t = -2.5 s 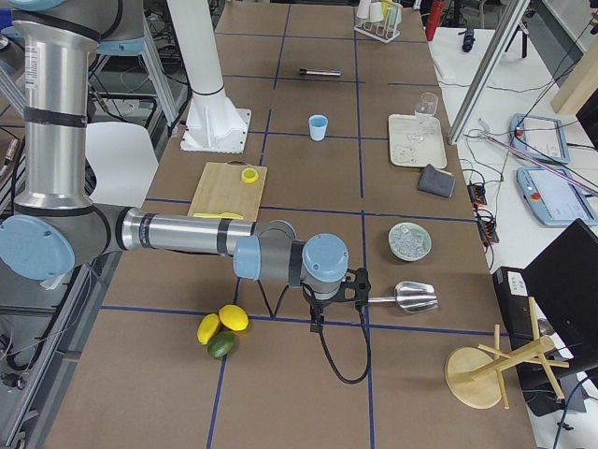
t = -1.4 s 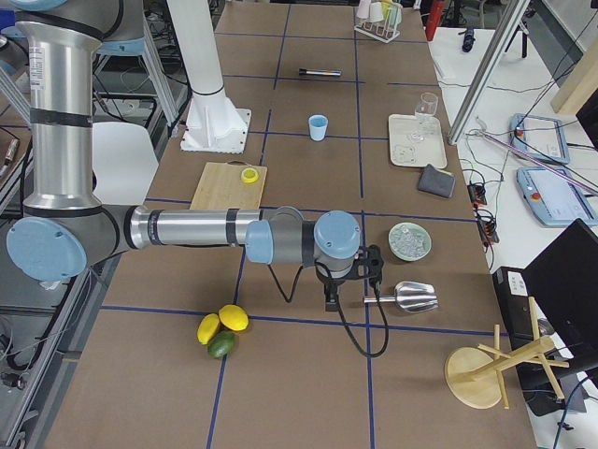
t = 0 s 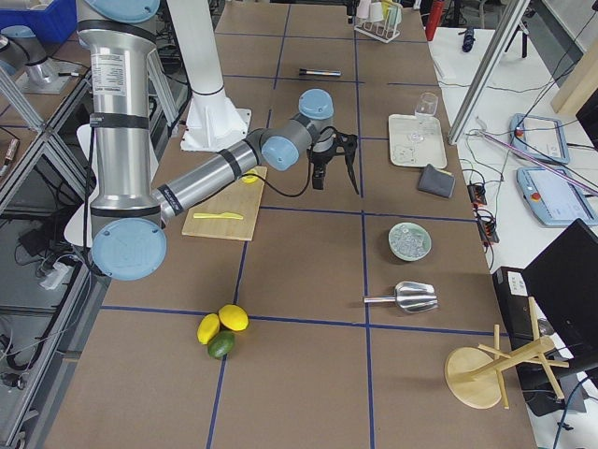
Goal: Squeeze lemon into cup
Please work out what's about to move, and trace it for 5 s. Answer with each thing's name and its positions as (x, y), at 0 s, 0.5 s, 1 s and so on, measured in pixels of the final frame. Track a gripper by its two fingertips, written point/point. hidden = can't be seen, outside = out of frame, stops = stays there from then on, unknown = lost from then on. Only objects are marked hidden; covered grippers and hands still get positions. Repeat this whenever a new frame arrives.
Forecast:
robot's left gripper: (353, 15)/(349, 22) (349, 32)/(347, 39) (347, 41)/(346, 49) (345, 49)/(342, 56) stops
robot's right gripper: (324, 166)/(320, 189) (303, 152)/(298, 173) (280, 151)/(275, 170) (262, 154)/(257, 172) (256, 162)/(252, 180) (255, 167)/(250, 184) (251, 167)/(247, 184) (251, 167)/(247, 184) (251, 170)/(248, 182) (251, 168)/(248, 180) (253, 168)/(250, 178)

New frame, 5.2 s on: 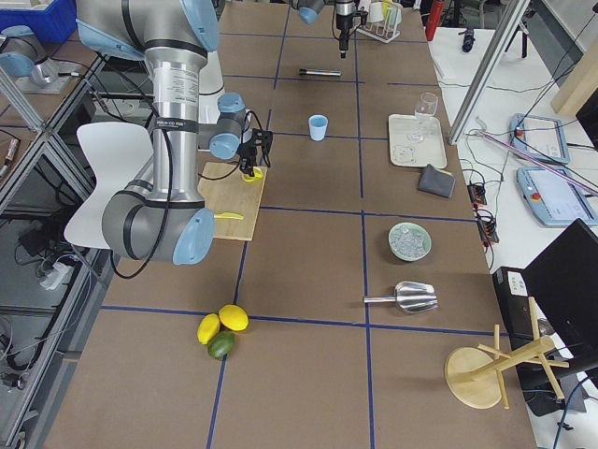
lemon slice: (256, 172) (259, 168) (262, 164) (265, 160) (281, 137) (295, 126) (310, 118) (320, 114) (320, 119) hidden hidden
lemon slice: (256, 174) (259, 171) (259, 177) (259, 186) (259, 186) hidden hidden hidden hidden hidden hidden
robot's right gripper: (254, 168)/(251, 177) (256, 163)/(254, 172) (260, 159)/(258, 168) (266, 154)/(263, 163) (277, 137)/(274, 147) (295, 117)/(291, 125) (310, 110)/(307, 118) (318, 108)/(315, 116) (320, 106)/(317, 116) (322, 101)/(317, 117) (326, 103)/(320, 119)

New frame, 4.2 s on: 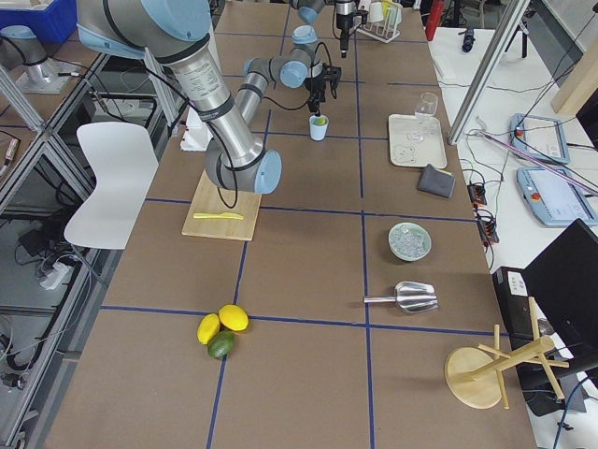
steel muddler with black tip: (320, 72) (320, 72) (320, 72) (320, 72) (320, 72) (320, 72) (320, 71) (321, 69) (329, 64) (344, 57) (360, 50)
robot's left gripper: (345, 50)/(342, 57) (345, 50)/(343, 57) (340, 54)/(339, 62) (330, 61)/(329, 70) (327, 64)/(326, 73) (325, 67)/(324, 76) (324, 72)/(324, 76) (326, 68)/(326, 70) (343, 56)/(342, 59) (361, 42)/(361, 46) (367, 44)/(366, 48)
robot's right gripper: (321, 104)/(317, 116) (323, 101)/(317, 117) (329, 108)/(324, 124) (336, 122)/(333, 139) (345, 139)/(345, 157) (349, 146)/(350, 165) (350, 147)/(350, 166) (350, 151)/(351, 170) (348, 185)/(352, 207) (335, 221)/(340, 247) (330, 254)/(334, 285)

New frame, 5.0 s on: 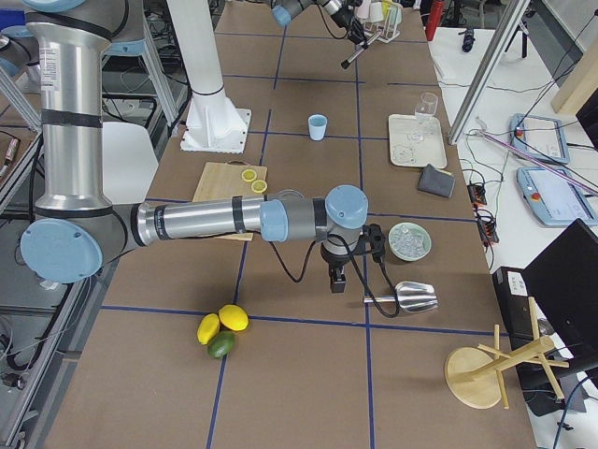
steel muddler with black tip: (361, 50) (355, 53) (350, 57) (342, 67) (332, 80) (328, 89) (324, 99) (323, 101) (322, 103) (322, 104) (326, 93)
robot's left gripper: (367, 45)/(366, 48) (371, 39)/(370, 41) (356, 50)/(354, 52) (342, 64)/(340, 66) (338, 73)/(336, 76) (332, 84)/(330, 87) (328, 92)/(326, 95) (328, 97)/(326, 100) (327, 100)/(325, 103) (327, 101)/(324, 104) (327, 88)/(324, 91)
robot's right gripper: (330, 256)/(334, 287) (335, 266)/(338, 298) (334, 282)/(336, 316) (333, 289)/(335, 323) (336, 286)/(339, 320) (339, 284)/(343, 318) (340, 283)/(344, 317) (341, 282)/(345, 317) (342, 282)/(345, 316) (342, 281)/(346, 315) (343, 278)/(348, 312)

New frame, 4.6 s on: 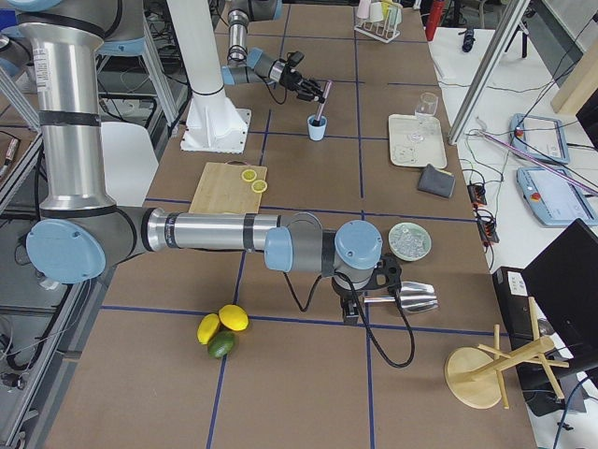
steel muddler with black tip: (321, 105) (327, 89) (333, 74) (336, 62) (336, 52) (333, 49) (330, 45) (328, 44) (327, 50) (327, 54) (325, 57)
robot's left gripper: (327, 99)/(324, 103) (327, 83)/(324, 86) (338, 61)/(334, 64) (350, 57)/(345, 59) (341, 50)/(336, 51) (338, 49)/(335, 51) (337, 41)/(336, 43) (331, 43)/(331, 47) (331, 50)/(331, 54) (329, 53)/(329, 58) (327, 57)/(327, 61)
robot's right gripper: (342, 281)/(346, 315) (343, 278)/(348, 312) (343, 278)/(347, 312) (343, 278)/(348, 313) (343, 278)/(348, 313) (344, 277)/(349, 311) (346, 274)/(351, 309) (348, 270)/(354, 304) stops

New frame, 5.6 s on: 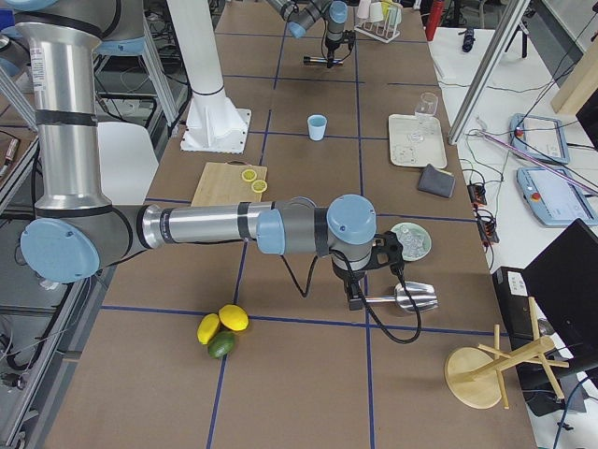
robot's left gripper: (328, 52)/(327, 66) (341, 35)/(339, 48) (349, 8)/(346, 18) outside outside stops
robot's right gripper: (346, 267)/(353, 301) (345, 268)/(352, 302) (341, 271)/(347, 306) (335, 276)/(339, 311) (329, 281)/(332, 315) (327, 282)/(329, 317) stops

